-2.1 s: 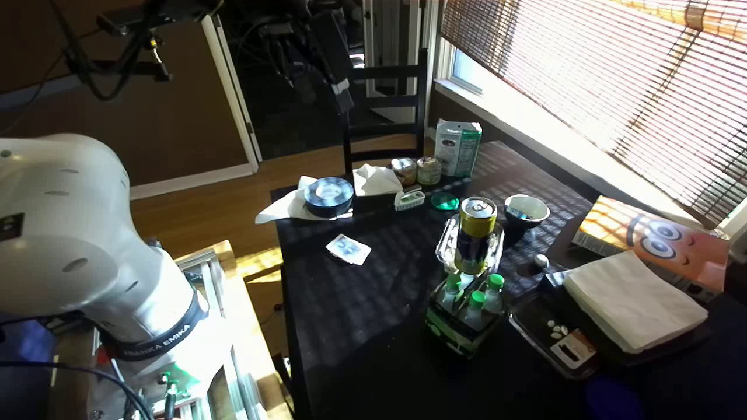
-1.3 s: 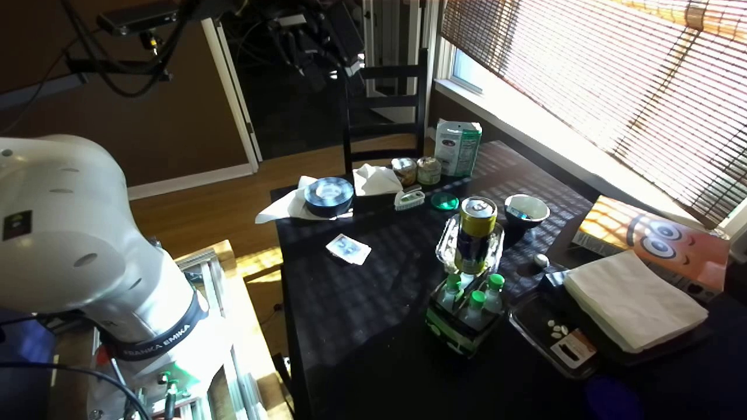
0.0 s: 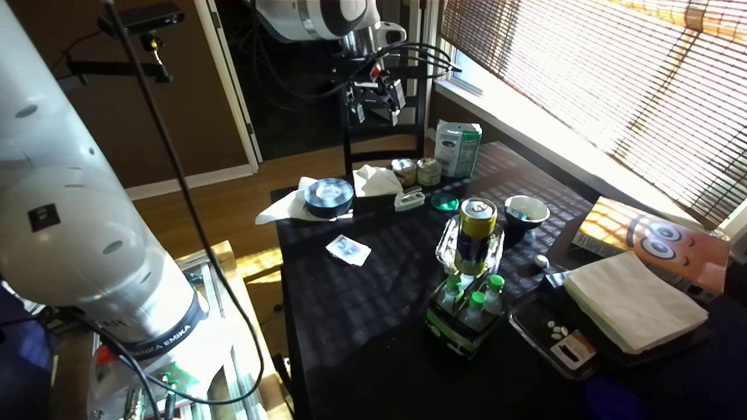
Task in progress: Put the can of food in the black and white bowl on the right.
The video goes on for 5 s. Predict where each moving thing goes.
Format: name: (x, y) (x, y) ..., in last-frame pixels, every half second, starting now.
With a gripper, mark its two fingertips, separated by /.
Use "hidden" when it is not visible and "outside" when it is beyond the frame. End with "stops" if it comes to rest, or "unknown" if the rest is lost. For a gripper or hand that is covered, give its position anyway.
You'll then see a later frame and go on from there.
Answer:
gripper: (394, 123)/(364, 120) (408, 149)/(383, 142) (402, 154)/(382, 143) (396, 178)/(381, 167) (397, 170)/(383, 160) (402, 160)/(389, 150) (398, 160)/(387, 147) (400, 161)/(391, 148) (398, 161)/(389, 150) (407, 165)/(399, 155) (411, 168)/(403, 156)

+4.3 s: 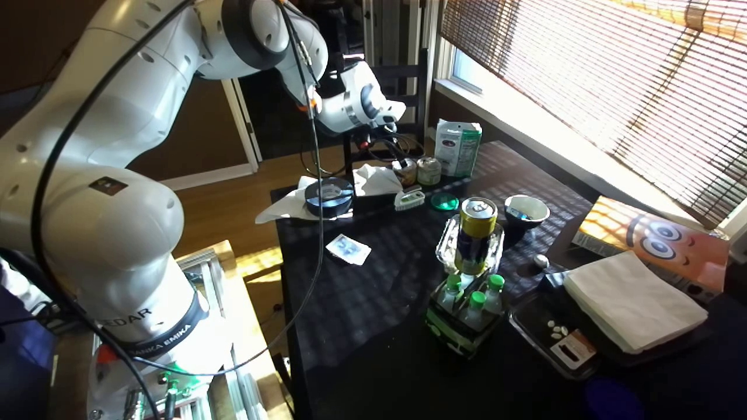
gripper: (404, 164)/(396, 154) (411, 167)/(403, 156) (414, 169)/(406, 157) (418, 167)/(411, 154) (414, 167)/(408, 154) (416, 160)/(409, 145) (414, 164)/(408, 150) stops

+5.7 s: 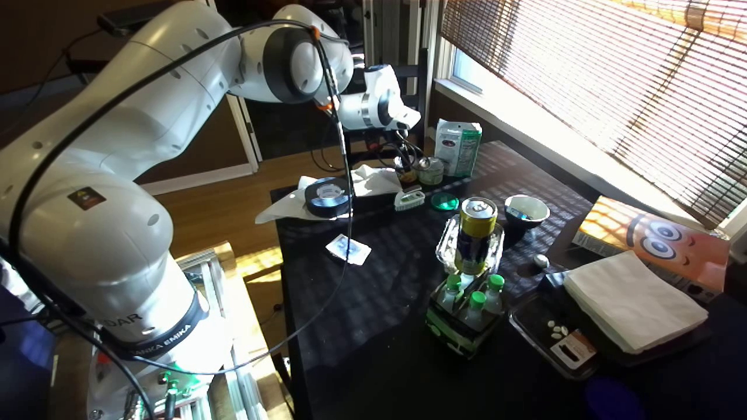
orange-labelled food can: (406, 170) (407, 166) (411, 145) (426, 129) (444, 140) (461, 150) (472, 159) (481, 169) (488, 176) (491, 175) (513, 172)
gripper: (407, 170)/(402, 157) (408, 168)/(402, 156) (411, 144)/(403, 131) (425, 127)/(415, 113) (433, 133)/(425, 118) (461, 147)/(458, 134) (471, 156)/(471, 142) (477, 167)/(477, 153) (485, 182)/(486, 166) (484, 178)/(485, 162) (505, 173)/(514, 156)

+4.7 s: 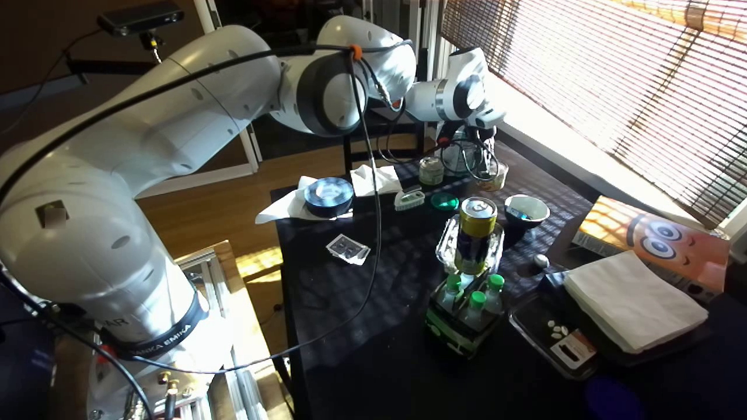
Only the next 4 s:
orange-labelled food can: (491, 175) (518, 173) (522, 182) (526, 195) (525, 195) (526, 196) (526, 198) stops
gripper: (487, 177)/(490, 160) (512, 174)/(524, 158) (512, 181)/(524, 166) (515, 195)/(531, 179) (513, 194)/(530, 178) (513, 195)/(531, 179) (513, 199)/(531, 182) (523, 185)/(542, 167) (528, 153)/(540, 134)

